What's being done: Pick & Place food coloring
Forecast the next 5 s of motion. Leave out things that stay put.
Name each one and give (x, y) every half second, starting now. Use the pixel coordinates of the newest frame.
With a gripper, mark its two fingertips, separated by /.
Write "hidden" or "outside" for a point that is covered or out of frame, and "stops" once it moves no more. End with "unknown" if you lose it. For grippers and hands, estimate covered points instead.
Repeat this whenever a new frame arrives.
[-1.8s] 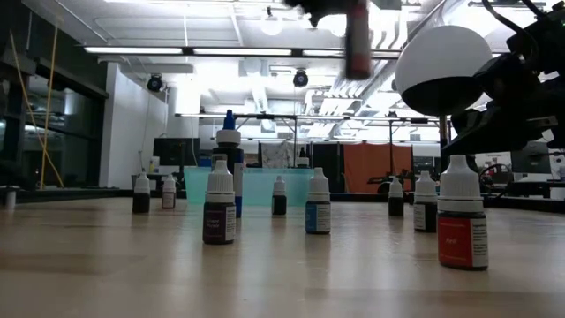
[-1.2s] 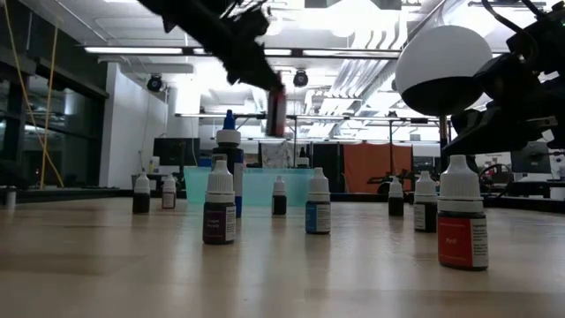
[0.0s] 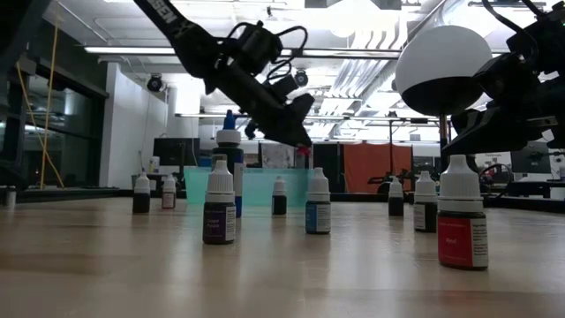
left gripper: (310, 148)/(304, 146) (311, 153)/(305, 150) (312, 158)/(306, 155) (314, 162)/(307, 159) (315, 162)/(305, 159) (316, 161)/(304, 159) (325, 133)/(312, 133) (312, 80)/(301, 79) (260, 61)/(252, 58) (213, 90)/(213, 86) (216, 121)/(210, 115)

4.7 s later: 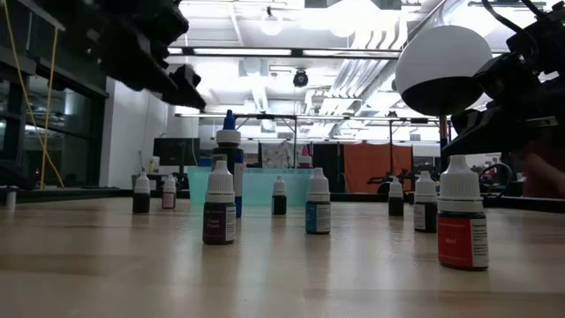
tall blue-capped food coloring bottle: (228, 166) (228, 166) (228, 166) (228, 166) (228, 166) (228, 166) (228, 166) (228, 165) (239, 152) (233, 66) (220, 41)
left gripper: (202, 109)/(205, 104) (217, 126)/(216, 119) (218, 139)/(226, 129) (219, 146)/(231, 136) (228, 141)/(242, 139) (235, 138)/(251, 144) (233, 145)/(247, 148) (237, 145)/(247, 148) (246, 129)/(256, 134) (233, 31)/(247, 45) (222, 16)/(235, 27)

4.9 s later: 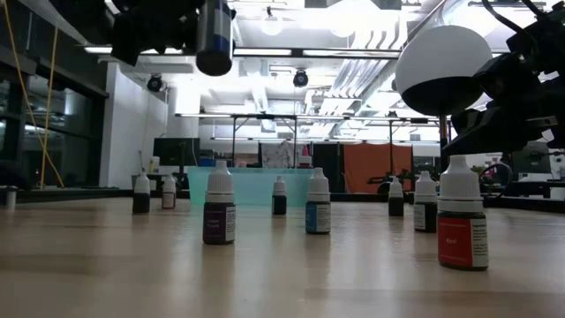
tall blue-capped food coloring bottle: (215, 26) (244, 97) (262, 118) (277, 138) (287, 157) (298, 167) (305, 172) stops
left gripper: (215, 1)/(233, 14) (248, 79)/(243, 78) (270, 105)/(264, 103) (287, 128)/(280, 125) (296, 146)/(288, 144) (308, 155)/(297, 154) (316, 160)/(303, 158) (317, 155)/(301, 154) (315, 135)/(298, 135) (305, 111)/(289, 114) (255, 88)/(248, 97)

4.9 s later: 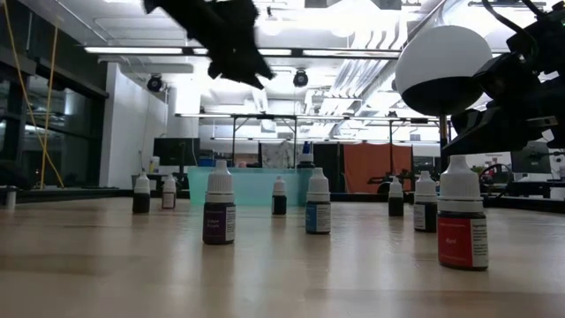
small pink-labeled dropper bottle: (169, 193) (169, 193) (169, 193) (169, 193) (169, 193) (169, 193) (169, 193) (169, 193) (169, 193) (177, 163) (187, 127)
left gripper: (273, 78)/(263, 88) (182, 128)/(190, 130) (158, 153)/(169, 153) (156, 175)/(167, 175) (158, 183)/(169, 181) (162, 186)/(171, 183) (165, 189)/(174, 185) (167, 191)/(174, 187) (168, 190)/(174, 186) (177, 160)/(182, 157) (186, 123)/(192, 121)

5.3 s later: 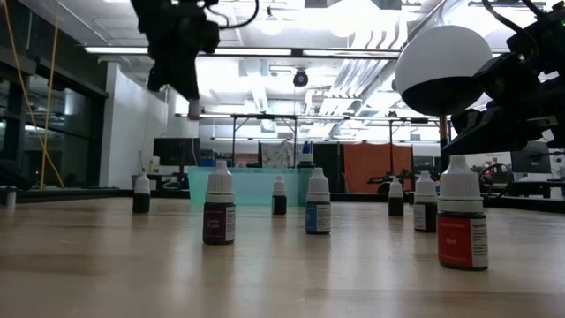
small pink-labeled dropper bottle: (193, 105) (208, 103) (223, 144) (243, 158) (263, 171) (275, 179) (277, 184) (277, 185) hidden hidden hidden
left gripper: (192, 101)/(199, 100) (207, 101)/(213, 99) (222, 141)/(228, 140) (244, 155)/(245, 154) (266, 169)/(261, 168) (278, 176)/(272, 175) (281, 181)/(275, 180) (281, 183)/(275, 182) (282, 185)/(274, 183) (282, 183)/(273, 181) (285, 161)/(277, 159)

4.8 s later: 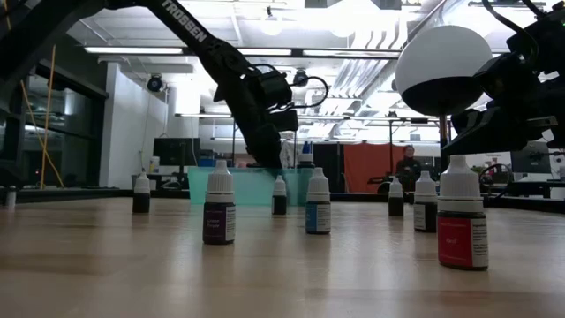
left gripper: (283, 178)/(275, 177) (288, 134)/(281, 132) (293, 89)/(287, 87) (317, 69)/(311, 67) (357, 87)/(354, 82) (384, 136)/(396, 126) (394, 167)/(403, 162) (398, 182)/(401, 175) (403, 196)/(399, 188) (404, 194)/(402, 187) (405, 189)/(405, 182)

